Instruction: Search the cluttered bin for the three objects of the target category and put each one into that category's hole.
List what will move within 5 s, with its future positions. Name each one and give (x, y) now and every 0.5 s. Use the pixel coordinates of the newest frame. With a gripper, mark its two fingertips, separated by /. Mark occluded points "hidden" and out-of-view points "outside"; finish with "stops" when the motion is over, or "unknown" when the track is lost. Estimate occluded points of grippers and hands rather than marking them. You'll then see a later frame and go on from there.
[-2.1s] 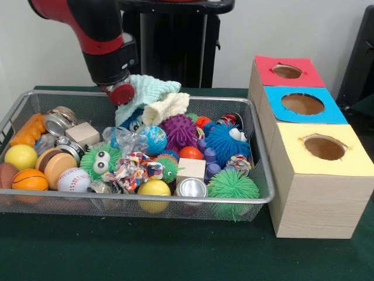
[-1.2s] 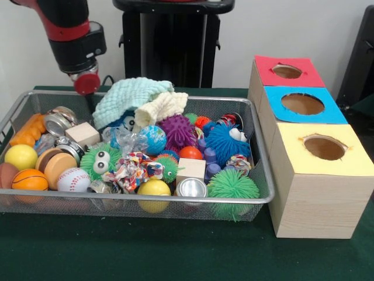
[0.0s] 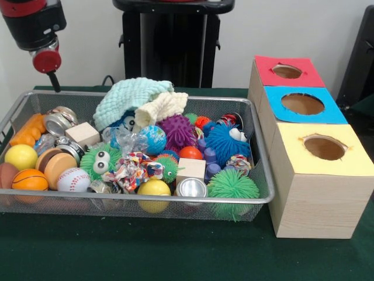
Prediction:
light blue cloth: (130, 101) (130, 101) (130, 101) (130, 101) (130, 101) (130, 101) (131, 101) (136, 101) (138, 101) (137, 101) (131, 102)
gripper: (54, 87)/(54, 87) (59, 86)/(59, 86) (78, 91)/(78, 91) (99, 85)/(99, 85) (117, 77)/(117, 77) (137, 79)/(137, 79) (153, 86)/(153, 86) (166, 95)/(166, 95) (170, 102)/(170, 102) (184, 100)/(184, 100) (192, 104)/(192, 104)

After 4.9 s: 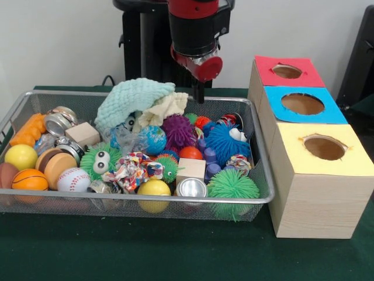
light blue cloth: (131, 102) (131, 102) (125, 103) (119, 104) (121, 104) (123, 102) stops
cream cloth: (162, 110) (161, 111) (156, 113) (153, 115) (150, 117) (147, 118) stops
crushed plastic bottle with blue label: (125, 140) (125, 140) (116, 142) (101, 146) (83, 147) (62, 144) (75, 140) stops
orange toy block: (28, 132) (28, 132) (28, 131) (28, 129) (27, 121) (17, 108) (5, 97) hidden hidden hidden hidden
wooden cube: (83, 136) (83, 136) (78, 136) (71, 135) (67, 134) (54, 133) (44, 131) (42, 136) stops
crushed silver can: (104, 192) (104, 192) (98, 190) (80, 183) (74, 177) (79, 177) stops
multicolored patterned cloth: (132, 172) (132, 172) (126, 174) (117, 177) stops
green puffer ball with eyes: (100, 162) (100, 162) (93, 163) (79, 165) (66, 172) (65, 177) stops
white baseball: (74, 183) (74, 183) (67, 183) (50, 183) (33, 184) stops
blue globe ball: (152, 140) (152, 140) (144, 143) (129, 149) (105, 150) (74, 136) (72, 134) (77, 137) stops
crushed dark can: (68, 151) (68, 151) (61, 148) (50, 142) (47, 137) (32, 129) (21, 129) (17, 131) stops
gripper: (194, 99)/(194, 99) (177, 119)/(177, 119) (156, 144)/(156, 144) (139, 160)/(139, 160) (119, 157)/(119, 157) (63, 131)/(63, 131) (37, 116)/(37, 116) (41, 130)/(41, 130) (55, 138)/(55, 138) (50, 129)/(50, 129) (38, 115)/(38, 115)

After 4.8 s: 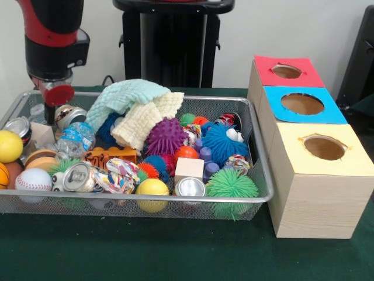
gripper: (44, 118)/(44, 118) (32, 112)/(32, 112) (31, 114)/(31, 114) (32, 121)/(32, 121) (29, 126)/(29, 126) (25, 112)/(25, 112) (30, 122)/(30, 122) (60, 132)/(60, 132) (76, 138)/(76, 138) (76, 142)/(74, 141) (83, 151)/(69, 138)

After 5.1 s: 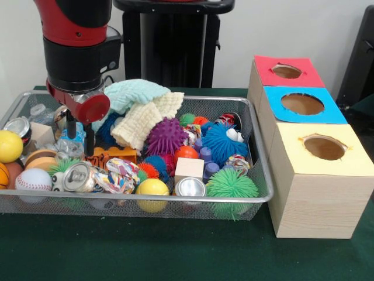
gripper: (83, 151)/(69, 138) (83, 151)/(69, 138) (84, 150)/(71, 138) (102, 155)/(88, 142) (116, 163)/(102, 151) (113, 170)/(98, 157) (82, 191)/(69, 177) (71, 202)/(58, 187) (67, 195)/(55, 180) (45, 167)/(35, 152) (27, 146)/(20, 132)

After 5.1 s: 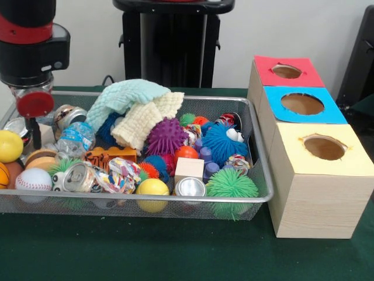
gripper: (32, 143)/(25, 129) (49, 146)/(41, 133) (57, 152)/(48, 139) (62, 155)/(53, 141) (78, 149)/(69, 136) (93, 147)/(83, 134) (93, 146)/(83, 134) (89, 144)/(79, 131) (83, 139)/(73, 127) (77, 137)/(68, 125) (77, 146)/(68, 133)

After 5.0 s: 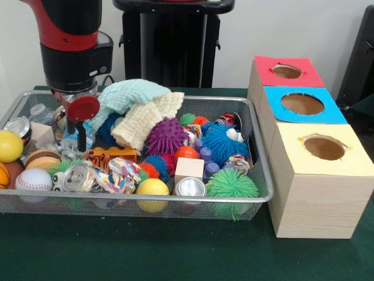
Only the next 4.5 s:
gripper: (77, 146)/(68, 133) (76, 152)/(66, 140) (77, 160)/(66, 146) (97, 170)/(84, 157) (104, 175)/(91, 162) (94, 172)/(82, 158) (87, 170)/(75, 156) (91, 161)/(80, 147) (97, 159)/(85, 146) (90, 178)/(80, 165)

